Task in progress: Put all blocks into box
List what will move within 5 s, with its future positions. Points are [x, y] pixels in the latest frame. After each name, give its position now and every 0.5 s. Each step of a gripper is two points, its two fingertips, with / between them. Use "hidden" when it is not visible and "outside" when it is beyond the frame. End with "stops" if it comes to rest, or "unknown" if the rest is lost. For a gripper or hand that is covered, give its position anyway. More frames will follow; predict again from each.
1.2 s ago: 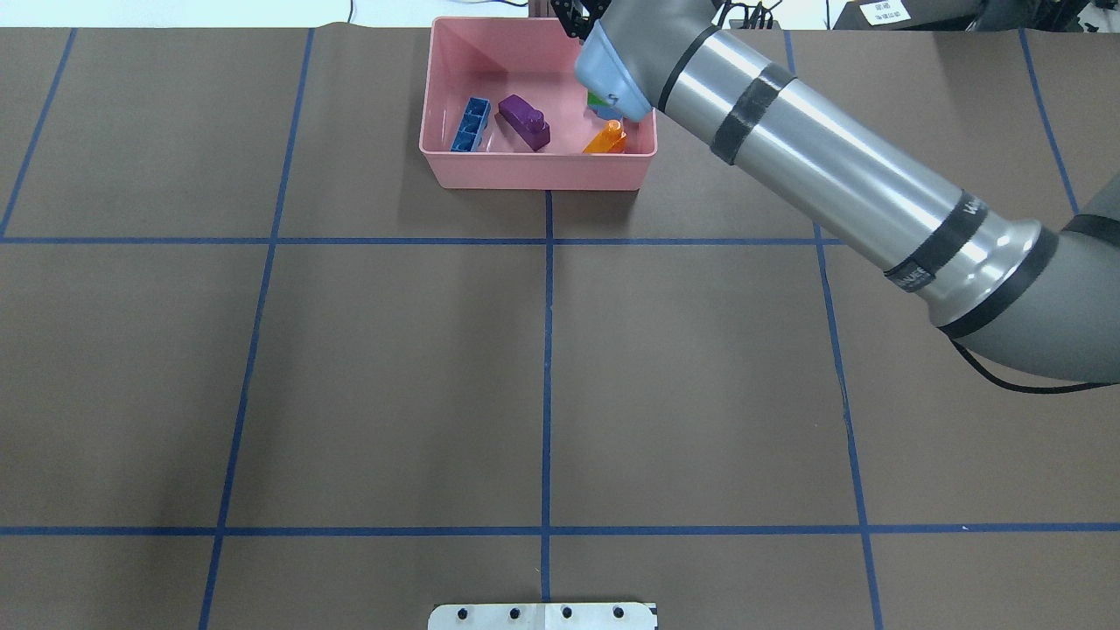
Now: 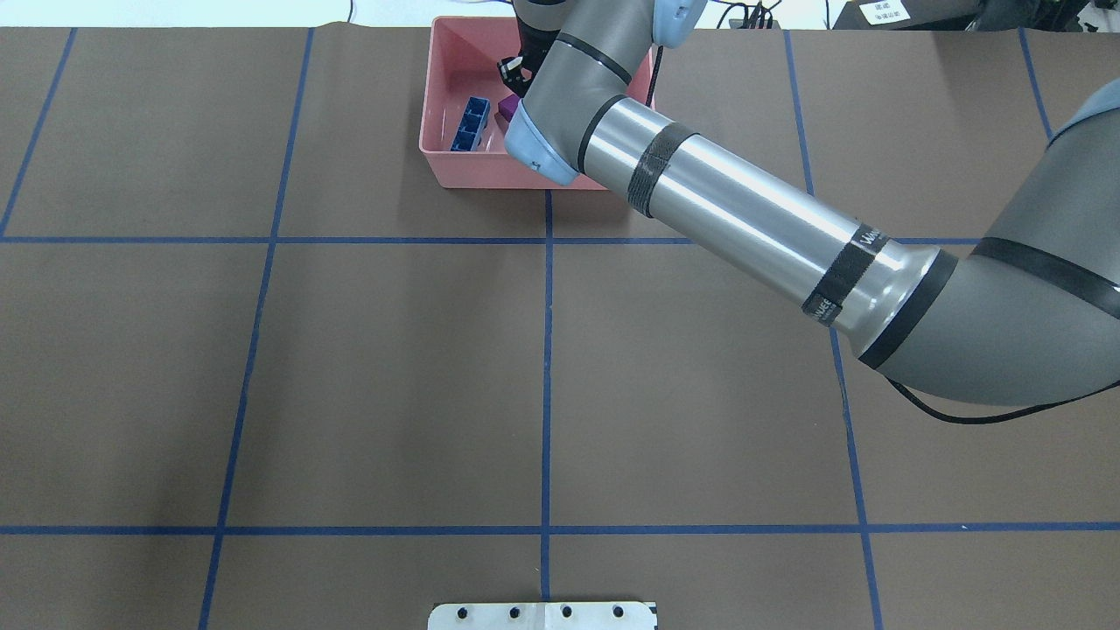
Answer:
robot's right gripper: [548, 105]/[571, 97] [521, 104]/[584, 90] [562, 60]/[630, 52] [720, 77]/[787, 63] [952, 129]/[1022, 113] outside outside outside outside outside outside

